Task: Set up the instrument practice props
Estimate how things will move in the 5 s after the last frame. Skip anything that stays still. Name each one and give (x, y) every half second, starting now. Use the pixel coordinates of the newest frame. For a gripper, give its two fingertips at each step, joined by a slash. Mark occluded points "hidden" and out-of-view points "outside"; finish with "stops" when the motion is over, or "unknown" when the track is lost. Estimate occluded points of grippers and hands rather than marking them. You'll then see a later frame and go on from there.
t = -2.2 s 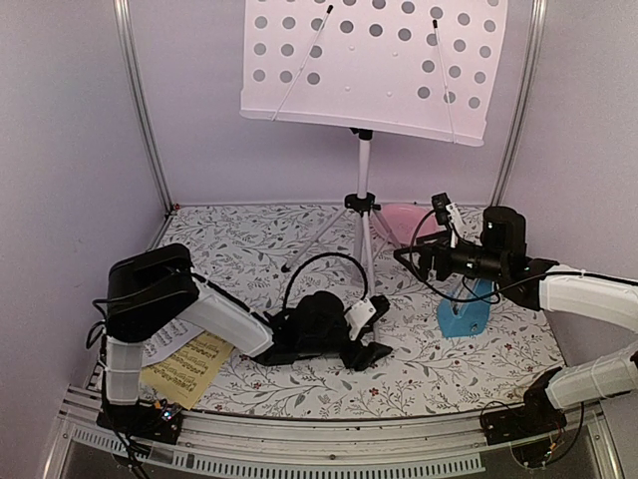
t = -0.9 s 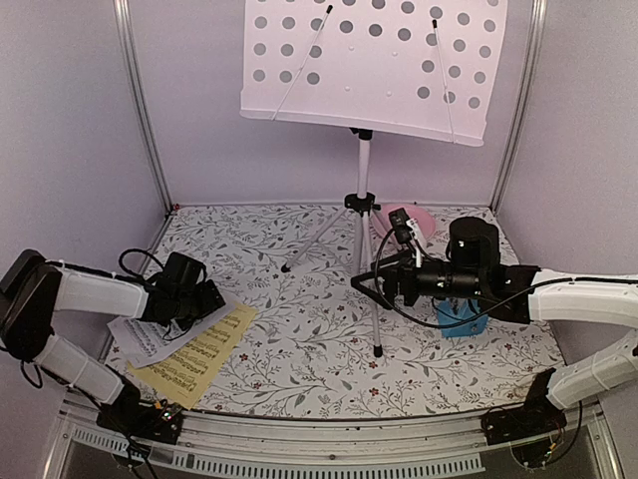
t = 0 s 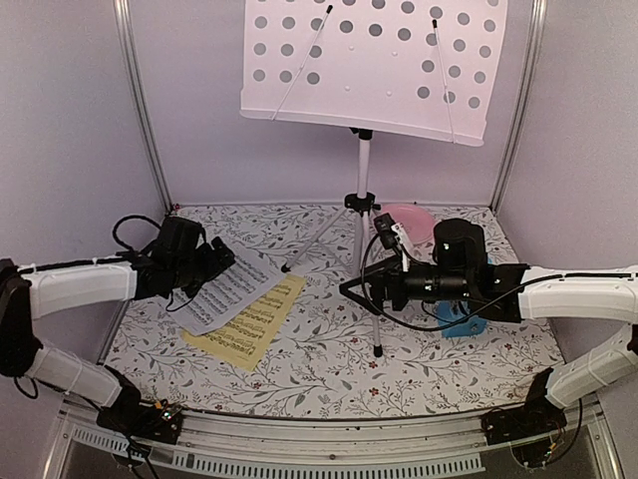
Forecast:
white sheet music page: (225, 288) (225, 288) (225, 288) (224, 284) (219, 276) (185, 248) (224, 275) (254, 319) (286, 337) (309, 336) (319, 331)
robot's left gripper: (205, 279)/(234, 255) (183, 319)/(202, 291) (192, 343)/(205, 321) (198, 333)/(203, 322) (186, 300)/(186, 300) (178, 216)/(178, 216) (207, 251)/(207, 251) (212, 322)/(212, 322) (229, 361)/(229, 361) (232, 346)/(232, 346) (239, 329)/(239, 330)
robot's right gripper: (340, 290)/(361, 275) (334, 293)/(354, 278) (332, 291)/(353, 277) (332, 291)/(352, 278) (333, 290)/(353, 276) (334, 275)/(355, 257) (345, 279)/(360, 251) (344, 294)/(346, 258) (338, 320)/(327, 278) (331, 329)/(322, 301) (328, 332)/(328, 332)

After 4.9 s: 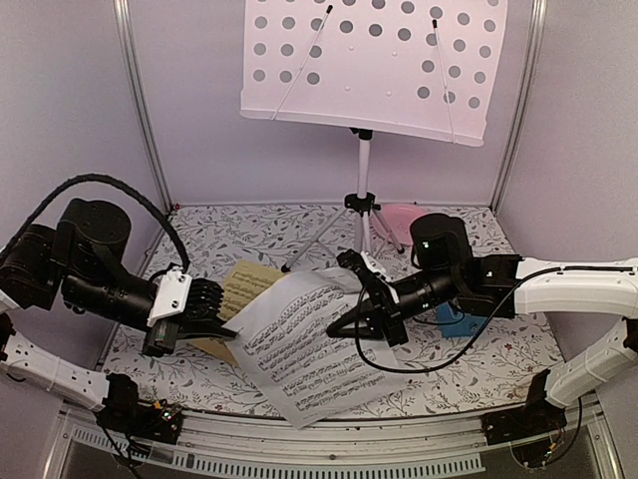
white sheet music page: (314, 342) (332, 300) (346, 271) (352, 256) (357, 246) (396, 178) (448, 87) (434, 67) (412, 55) (393, 49) (368, 43)
robot's left gripper: (234, 336)/(234, 336) (230, 256)/(242, 310) (257, 239)/(265, 286) (295, 255)/(295, 260) (302, 240)/(302, 240) (273, 163)/(279, 182) (263, 45)/(281, 57) (293, 36)/(311, 46) (311, 46)/(320, 52) (304, 50)/(305, 51) (311, 48)/(312, 49)
robot's right gripper: (328, 333)/(327, 332) (347, 298)/(347, 298) (375, 267)/(375, 267) (376, 260)/(376, 259) (385, 256)/(386, 249) (401, 203)/(401, 203) (476, 74)/(476, 74) (450, 45)/(450, 45) (442, 27)/(442, 28) (423, 29)/(423, 29) (405, 20)/(405, 20)

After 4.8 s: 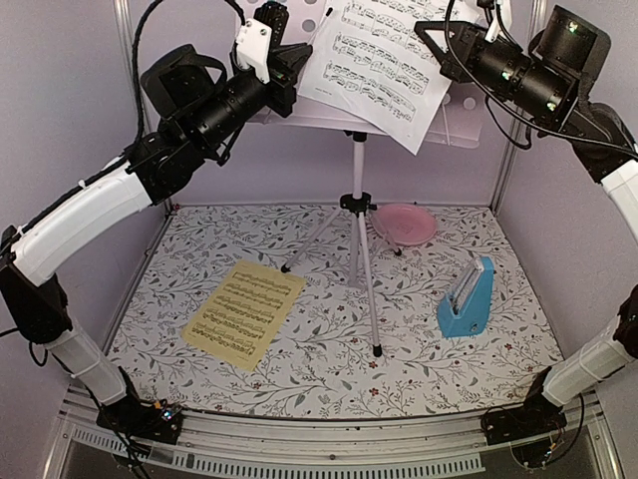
white sheet music page: (384, 48) (352, 39) (334, 37) (321, 37) (315, 37) (311, 36) (309, 33) (310, 29) (295, 35) stops
robot's left gripper: (307, 49)/(308, 49) (314, 49)/(315, 49) (317, 50)/(318, 51) (319, 51)/(321, 52) (320, 51)/(321, 51) (319, 50)/(321, 50) (316, 49)/(317, 50) (315, 50)/(316, 50) (311, 49)/(317, 53) (307, 55)/(319, 63) (240, 34)/(269, 43)
robot's right gripper: (418, 27)/(418, 27) (382, 17)/(382, 17) (359, 21)/(359, 21) (344, 21)/(345, 21) (337, 22)/(337, 22) (331, 25)/(342, 19) (328, 27)/(347, 16) (326, 29)/(355, 12) (340, 29)/(378, 11) (346, 36)/(377, 22) (353, 35)/(383, 21)

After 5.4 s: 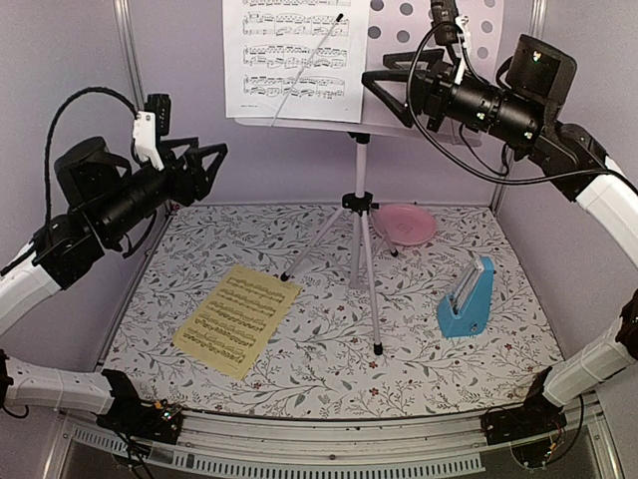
yellow sheet music page: (236, 320) (236, 320) (236, 320) (236, 320) (236, 320) (234, 315) (218, 275) (233, 265) (250, 282) (256, 288) (276, 275)
robot's left gripper: (199, 141)/(226, 147) (186, 272)/(208, 261) (157, 328)/(175, 309) (165, 342)/(178, 327) (174, 339)/(181, 330) (176, 310)/(176, 310) (189, 240)/(189, 240) (190, 223)/(190, 223) (200, 221)/(200, 221) (216, 225)/(216, 225) (219, 209)/(230, 236)
robot's right gripper: (363, 77)/(384, 60) (355, 225)/(370, 205) (333, 262)/(347, 243) (331, 260)/(346, 241) (326, 265)/(341, 246) (322, 263)/(339, 242) (323, 235)/(340, 202) (285, 216)/(294, 173) (232, 254)/(242, 210) (240, 260)/(248, 241) (250, 251)/(250, 250)

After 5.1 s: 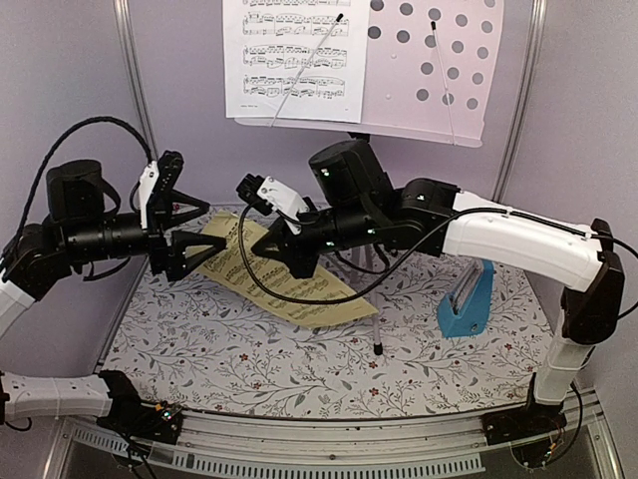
yellow sheet music page: (279, 273) (319, 196) (330, 184) (352, 170) (352, 180) (348, 127) (337, 57) (350, 53) (357, 45) (356, 39) (358, 32)
robot's left gripper: (211, 208)/(226, 243) (220, 209)/(229, 242) (258, 205)/(252, 248) (261, 195)/(256, 240) (300, 196)/(299, 208) (293, 107)/(293, 107) (281, 24)/(281, 24) (309, 20)/(309, 20) (318, 31)/(318, 31) (316, 28)/(316, 28) (313, 20)/(313, 20)
robot's right gripper: (255, 249)/(255, 249) (354, 160)/(354, 160) (380, 139)/(380, 139) (405, 131)/(405, 131) (402, 147)/(402, 147) (414, 143)/(425, 130) (444, 81)/(466, 79) (433, 77)/(447, 75) (379, 43)/(399, 37) (388, 8)/(428, 4) (404, 32)/(438, 28)

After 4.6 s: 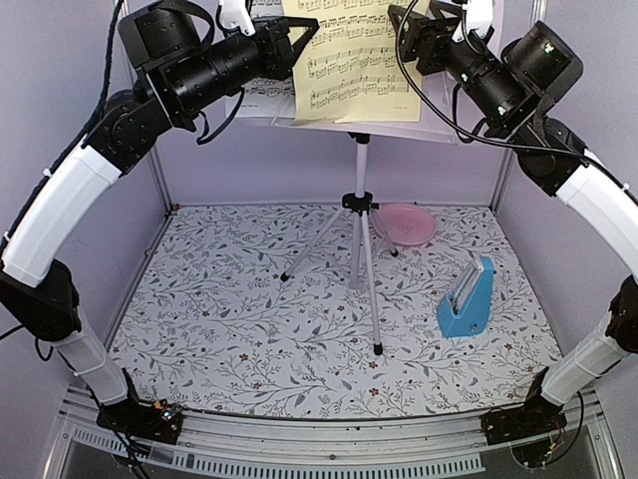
yellow sheet music page: (356, 38) (358, 32) (360, 34) (362, 33) (363, 32) (369, 37) (388, 60) (398, 43) (407, 36) (421, 45) (431, 52)
robot's left gripper: (315, 26)/(315, 26) (313, 20)/(313, 20) (314, 20)/(314, 20) (317, 24)/(317, 24) (318, 24)/(318, 24) (328, 22)/(328, 22) (380, 54)/(380, 54) (358, 28)/(358, 28) (365, 23)/(365, 23) (386, 41)/(386, 41) (383, 41)/(390, 44)
robot's right gripper: (389, 8)/(429, 4) (407, 34)/(440, 30) (428, 48)/(446, 47) (433, 53)/(434, 53) (436, 54)/(437, 54) (433, 54)/(434, 54) (429, 53)/(430, 53) (427, 53)/(428, 53) (427, 53)/(428, 53) (425, 54)/(426, 54) (416, 58)/(431, 55)

